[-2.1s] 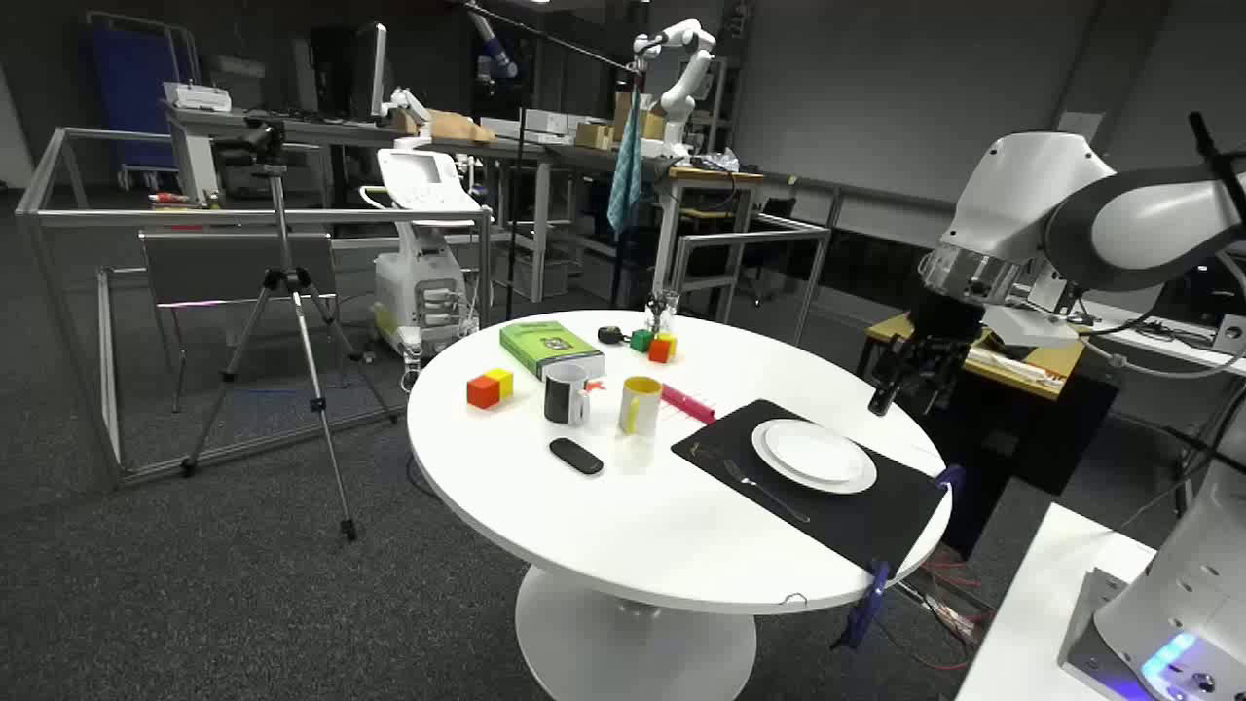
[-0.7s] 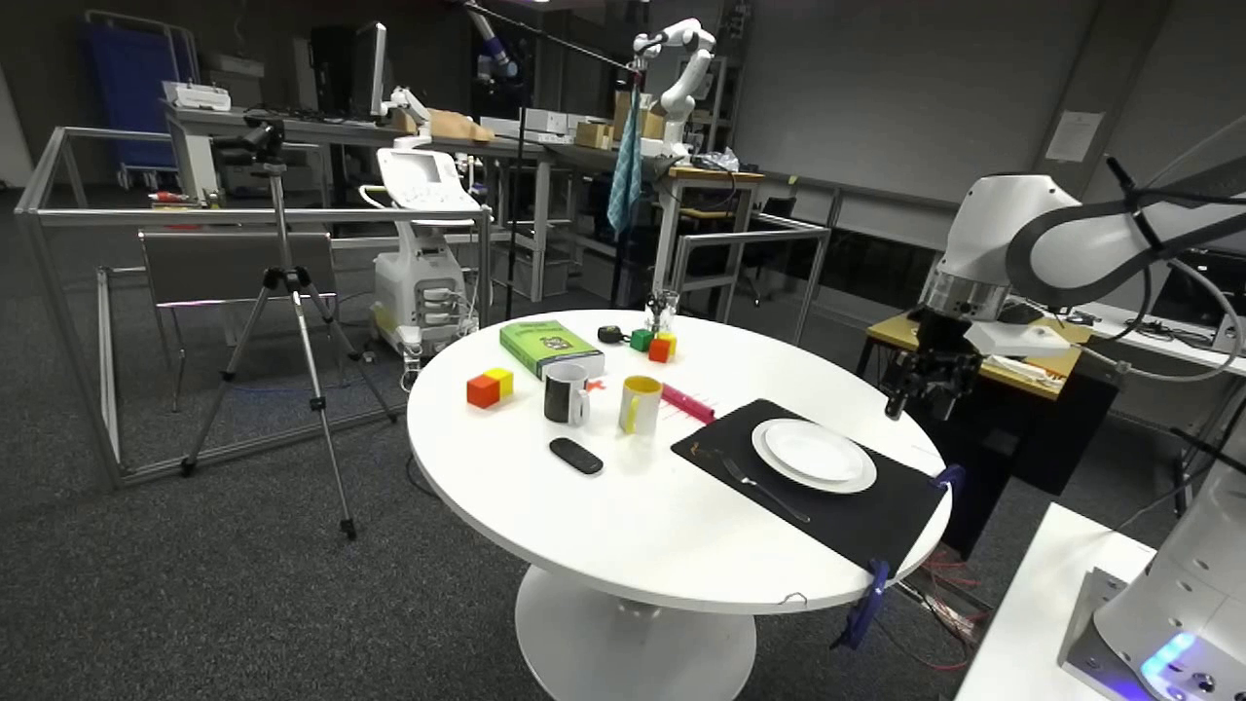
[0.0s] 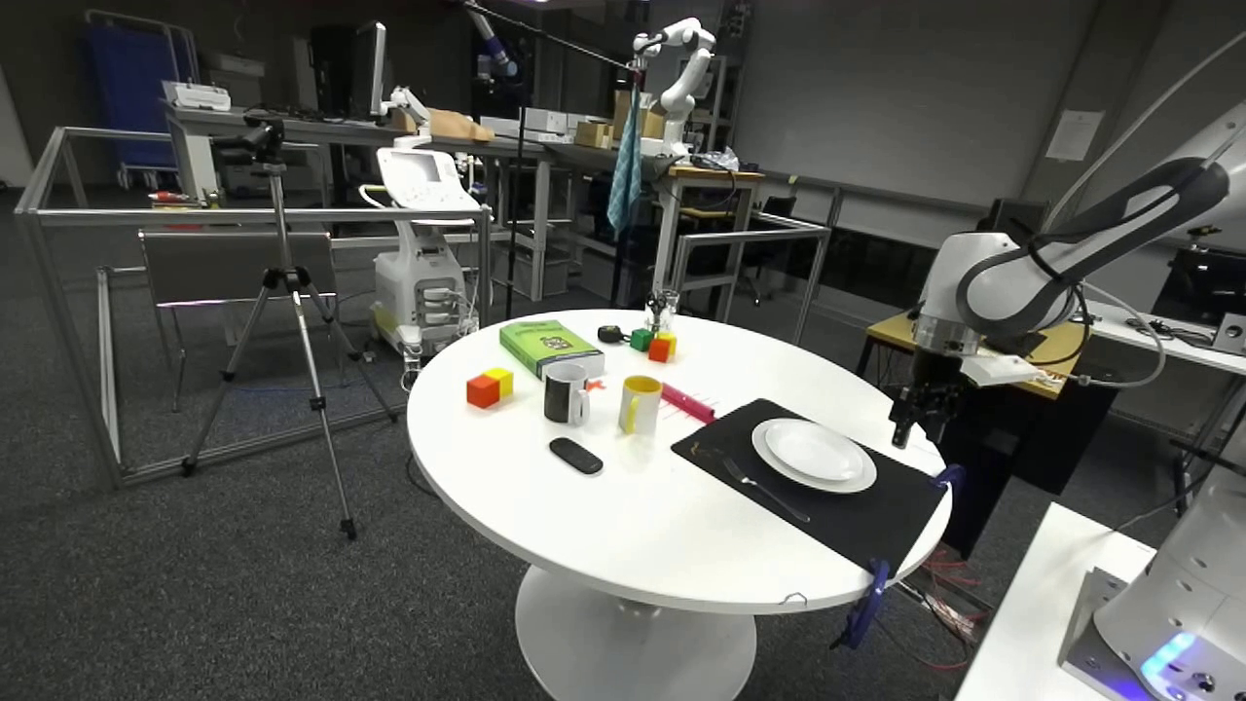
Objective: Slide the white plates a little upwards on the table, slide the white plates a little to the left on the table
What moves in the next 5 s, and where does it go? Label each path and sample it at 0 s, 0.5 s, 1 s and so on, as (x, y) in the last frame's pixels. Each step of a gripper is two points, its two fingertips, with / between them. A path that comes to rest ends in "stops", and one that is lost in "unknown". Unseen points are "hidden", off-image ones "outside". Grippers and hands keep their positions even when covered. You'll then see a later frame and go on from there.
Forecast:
gripper: (928, 440)/(897, 447) (927, 458)/(898, 466) (927, 460)/(902, 472) (935, 470)/(918, 489) (946, 464)/(935, 484) (951, 459)/(941, 479) (947, 456)/(943, 480) (924, 452)/(927, 479) (911, 452)/(918, 478) (893, 455)/(902, 480) (885, 457)/(895, 482)

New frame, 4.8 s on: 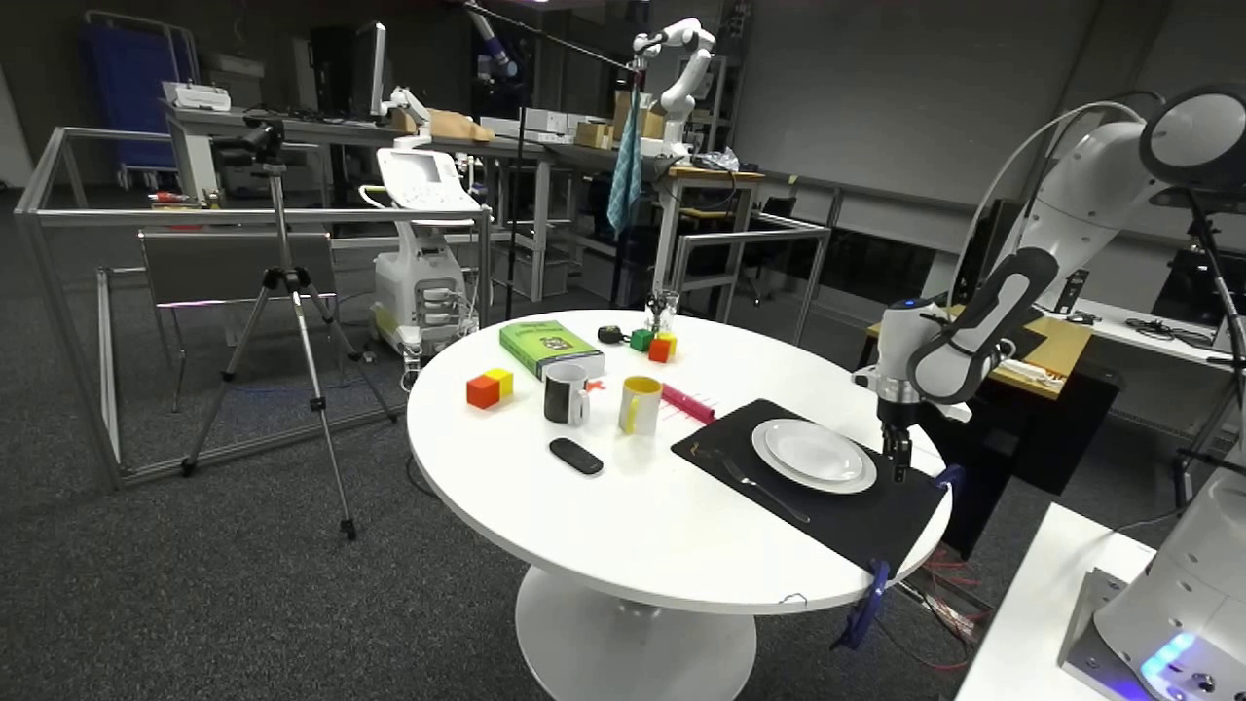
gripper: (886, 456)/(896, 481) (882, 458)/(893, 483) (877, 460)/(887, 485) (874, 461)/(884, 486) (869, 460)/(879, 484) (869, 460)/(879, 484) (867, 460)/(878, 485) (864, 458)/(874, 483) (861, 457)/(872, 481) (873, 460)/(885, 484) (882, 434)/(888, 459)

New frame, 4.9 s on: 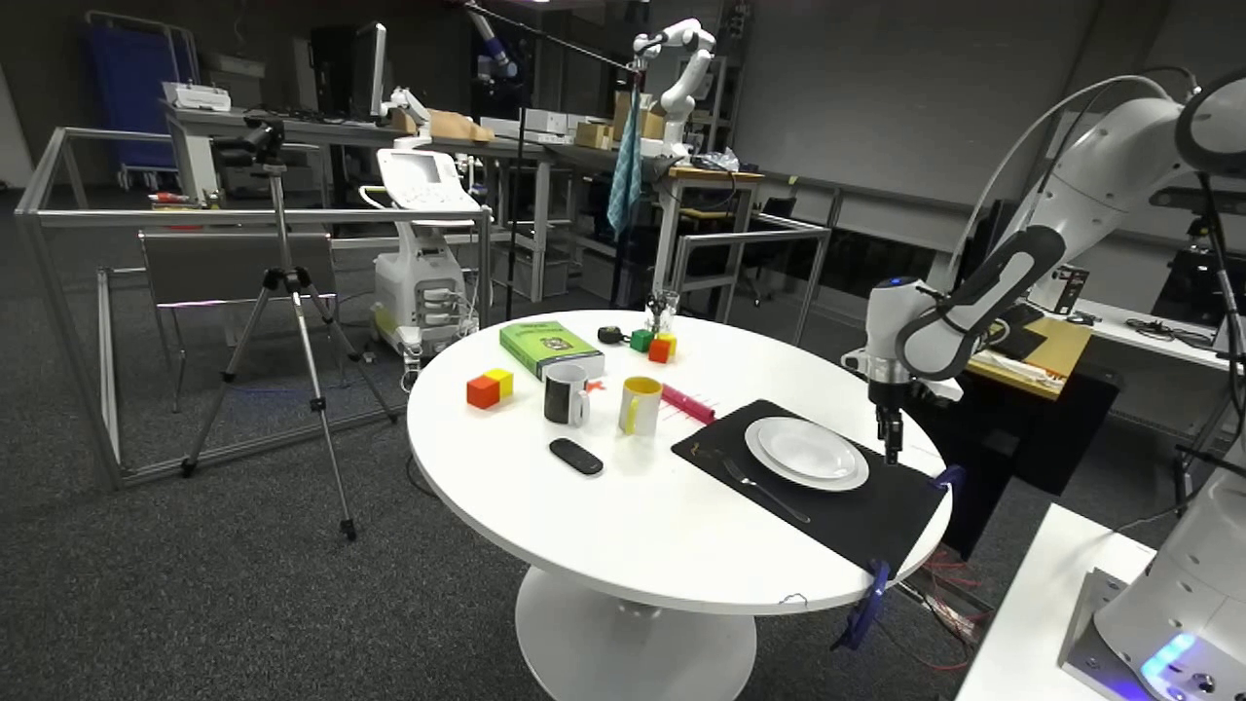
gripper: (881, 440)/(889, 464) (886, 398)/(876, 423) (907, 375)/(880, 394) (924, 364)/(887, 375) (922, 363)/(883, 371) (919, 364)/(880, 372) (894, 363)/(853, 364) (853, 364)/(813, 361) (826, 375)/(787, 367) (824, 387)/(786, 381) (815, 399)/(777, 395)

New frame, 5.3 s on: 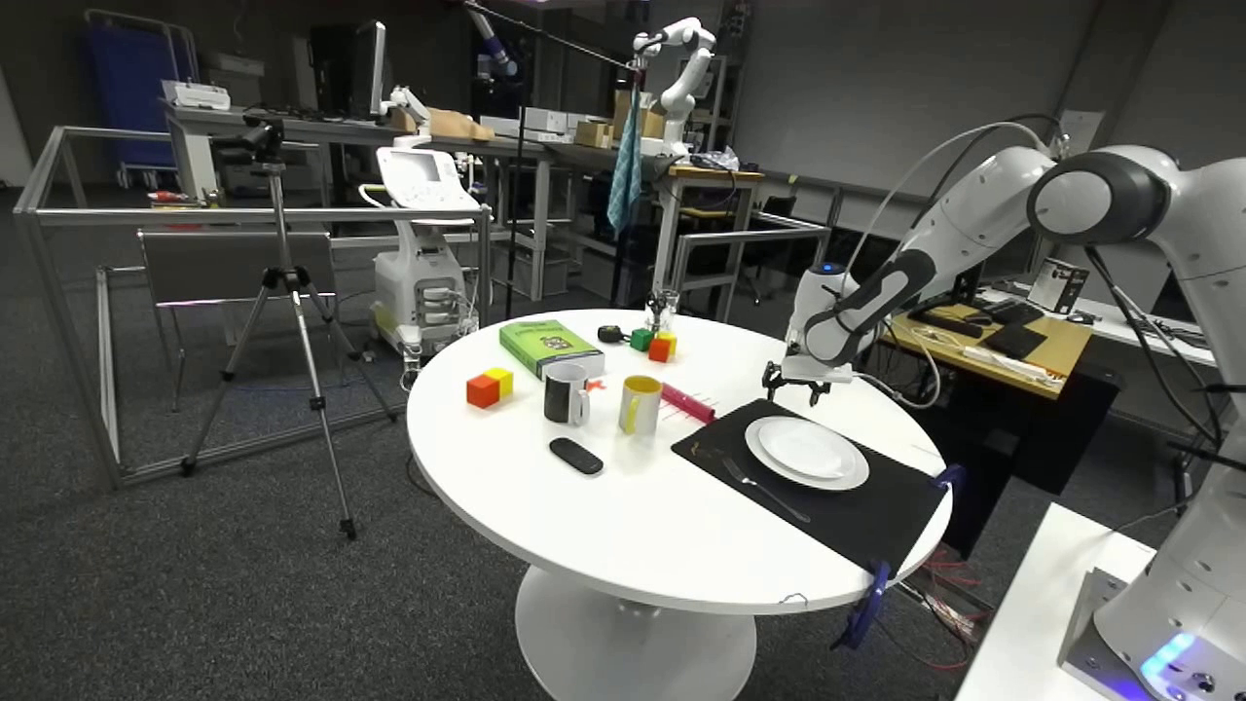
gripper: (809, 404)/(771, 401) (807, 407)/(769, 404) (805, 409)/(768, 405) (804, 413)/(767, 408) (802, 417)/(765, 412) (805, 421)/(766, 416) (806, 421)/(768, 417) (807, 421)/(769, 418) (809, 419)/(770, 418) (812, 401)/(775, 402) (807, 373)/(770, 373)

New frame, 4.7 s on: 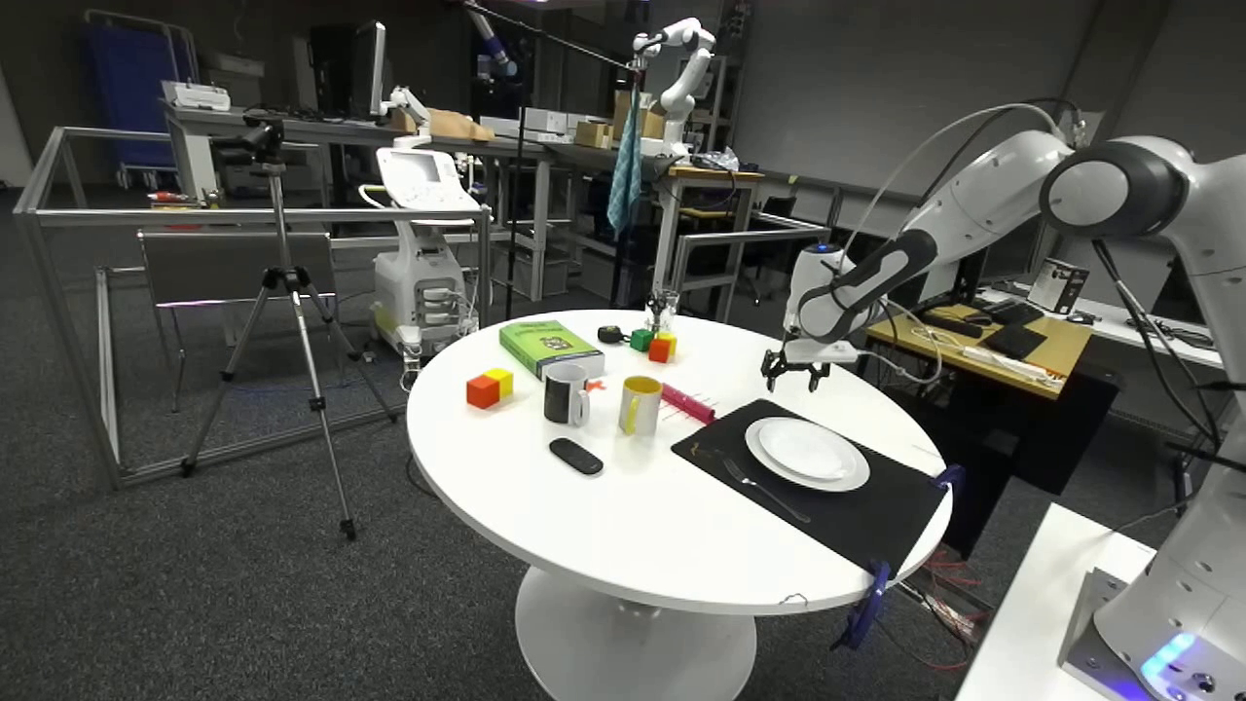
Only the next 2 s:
gripper: (809, 391)/(772, 391) (810, 368)/(773, 368) (828, 360)/(791, 363) (854, 350)/(818, 358) (873, 348)/(836, 352)

